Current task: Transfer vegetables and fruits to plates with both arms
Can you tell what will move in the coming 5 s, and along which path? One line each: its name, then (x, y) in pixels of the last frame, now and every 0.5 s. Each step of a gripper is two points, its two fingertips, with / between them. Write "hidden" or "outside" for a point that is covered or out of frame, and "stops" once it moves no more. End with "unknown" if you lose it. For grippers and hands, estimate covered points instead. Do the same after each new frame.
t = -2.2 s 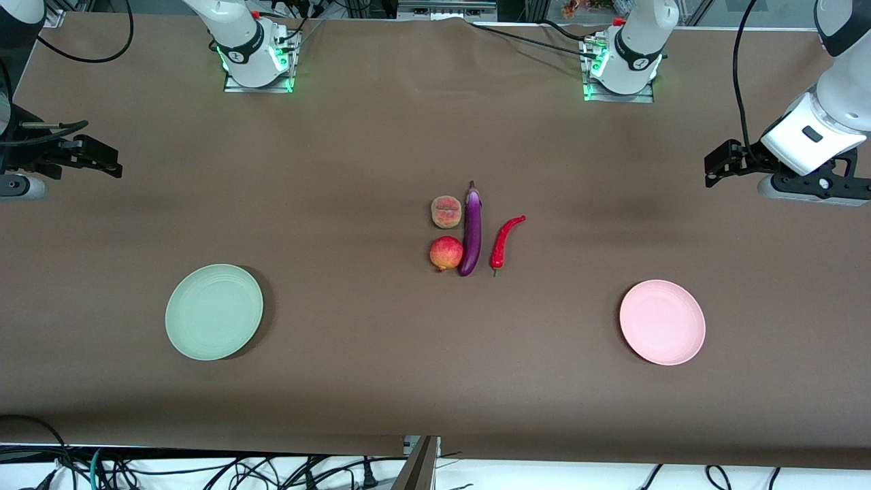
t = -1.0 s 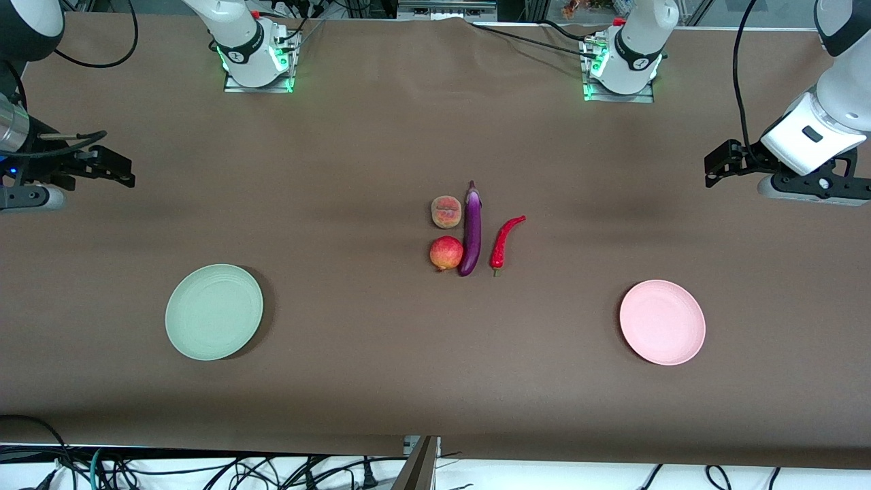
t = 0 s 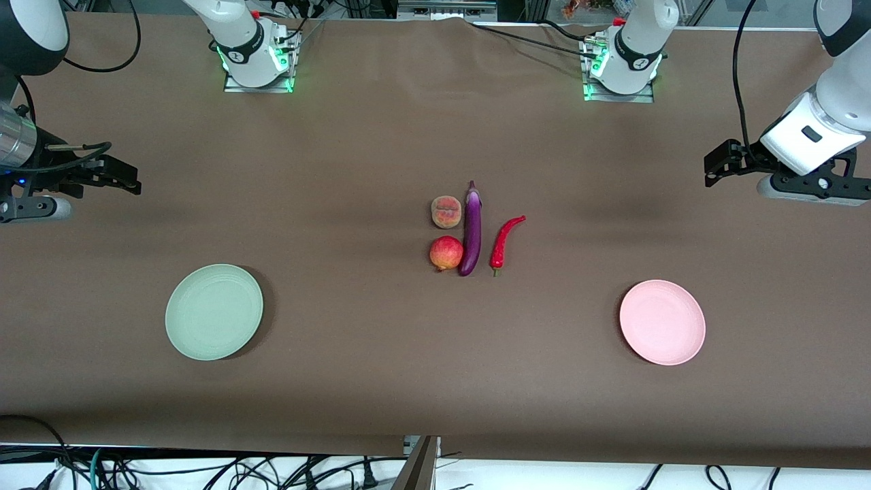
robot's left gripper: (708, 183)/(762, 188) (707, 183)/(762, 188) (707, 182)/(762, 188) (707, 182)/(761, 188) (672, 171)/(722, 180) (577, 211)/(617, 221) (509, 228)/(546, 236) (496, 236)/(527, 244) (498, 238)/(515, 242) (539, 252)/(547, 254) (598, 269)/(607, 271)
robot's right gripper: (84, 193)/(137, 190) (84, 193)/(137, 190) (84, 193)/(137, 190) (84, 193)/(137, 190) (88, 203)/(140, 199) (111, 213)/(160, 209) (237, 224)/(279, 226) (337, 219)/(376, 228) (388, 215)/(423, 226) (417, 205)/(450, 216) (426, 196)/(459, 207)

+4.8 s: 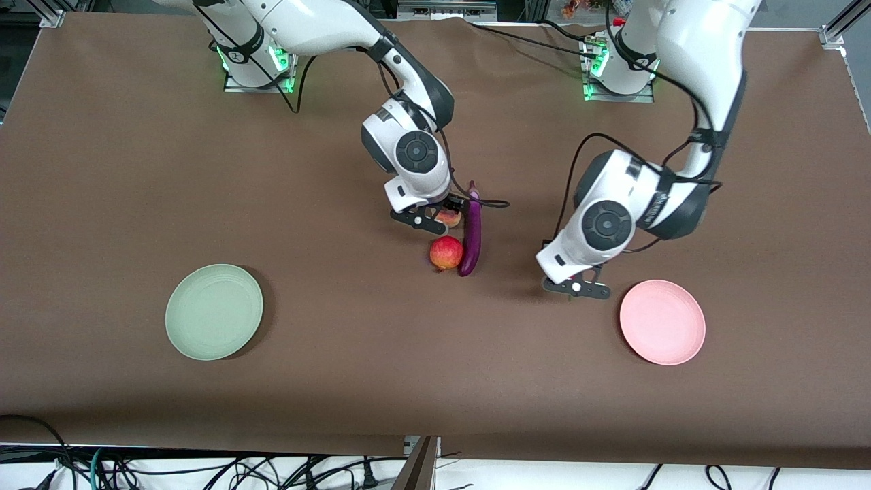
peach: (446, 211) (446, 211) (446, 211) (446, 211) (441, 220) (406, 234) (307, 273) (220, 297) (188, 304) stops
purple eggplant: (471, 231) (471, 231) (471, 231) (471, 231) (471, 231) (471, 231) (471, 231) (471, 231) (471, 231) (496, 241) (562, 266)
robot's left gripper: (562, 256)/(570, 257) (647, 285)/(656, 287) (663, 307)/(671, 310) (656, 306)/(665, 309) (644, 301)/(680, 313) (642, 295)/(680, 308) (577, 243)/(615, 258) (480, 197)/(516, 207) (457, 217)/(491, 224) (477, 226)/(494, 229) (542, 249)/(558, 249)
robot's right gripper: (422, 200)/(455, 211) (426, 195)/(459, 206) (428, 195)/(460, 205) (434, 197)/(455, 204) (431, 207)/(452, 213) (398, 214)/(421, 220) (293, 261)/(318, 264) (194, 284)/(219, 282) (172, 296)/(195, 292) (172, 296)/(198, 292) (185, 304)/(224, 298)

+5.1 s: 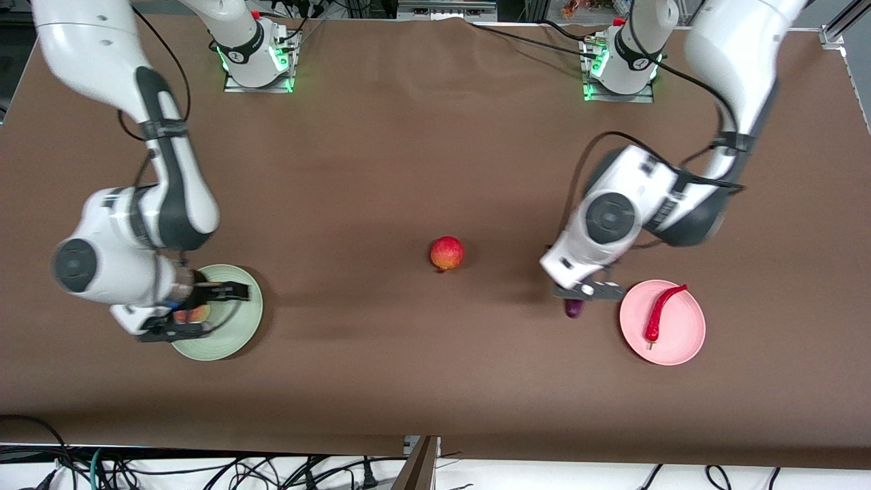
red pomegranate: (446, 253) (446, 253) (446, 253) (446, 253) (446, 253) (410, 266) (305, 292) (246, 299) (240, 301) stops
purple eggplant: (580, 272) (665, 300) (689, 313) (685, 320) stops
robot's left gripper: (571, 262)/(586, 263) (678, 289)/(694, 293) (693, 309)/(708, 315) (674, 309)/(710, 325) (672, 289)/(721, 300) (722, 241)/(780, 248) (713, 195)/(769, 201) stops
robot's right gripper: (213, 299)/(251, 297) (352, 273)/(389, 281) (414, 256)/(448, 265) (428, 251)/(461, 259) (429, 252)/(462, 259) (422, 261)/(451, 267) (284, 294)/(317, 295) (218, 301)/(250, 300) (218, 308)/(254, 306) (181, 294)/(224, 290) (124, 246)/(176, 240)

